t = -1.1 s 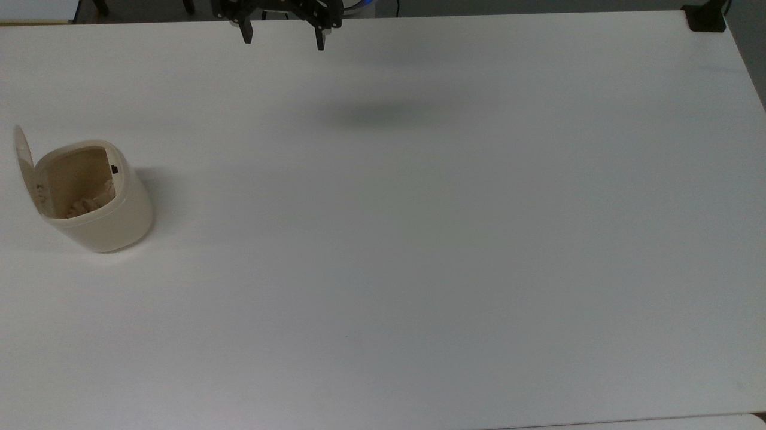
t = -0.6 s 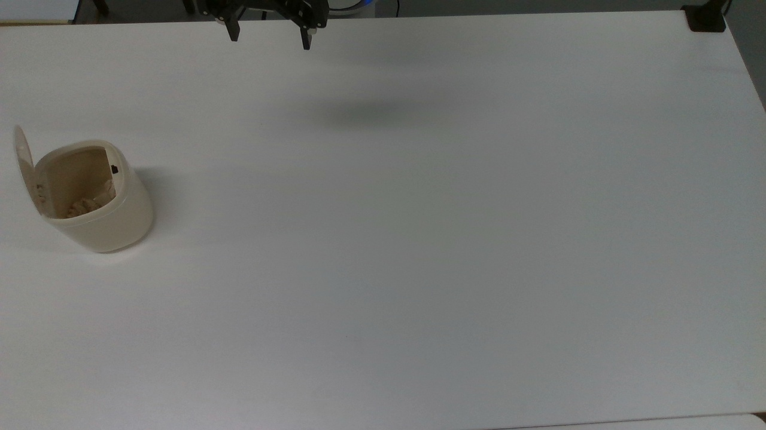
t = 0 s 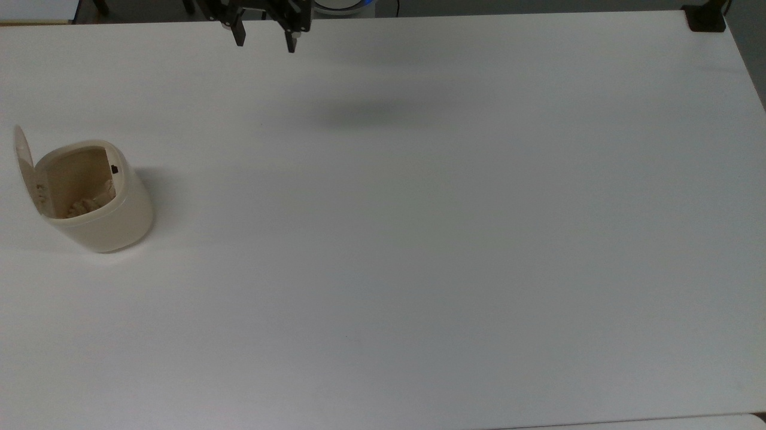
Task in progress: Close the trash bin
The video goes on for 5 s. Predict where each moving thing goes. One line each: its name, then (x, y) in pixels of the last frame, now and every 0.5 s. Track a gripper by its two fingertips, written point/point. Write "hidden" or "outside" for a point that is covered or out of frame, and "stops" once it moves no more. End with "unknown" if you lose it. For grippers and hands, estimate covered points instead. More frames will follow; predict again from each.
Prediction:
black robot gripper: (239, 45)/(291, 51) (167, 58)/(174, 61) (62, 69)/(67, 72) outside outside (41, 140)/(43, 145) (74, 154)/(76, 159) (101, 168)/(102, 173) (95, 162)/(96, 167) (138, 140)/(145, 145) (256, 97)/(290, 101)

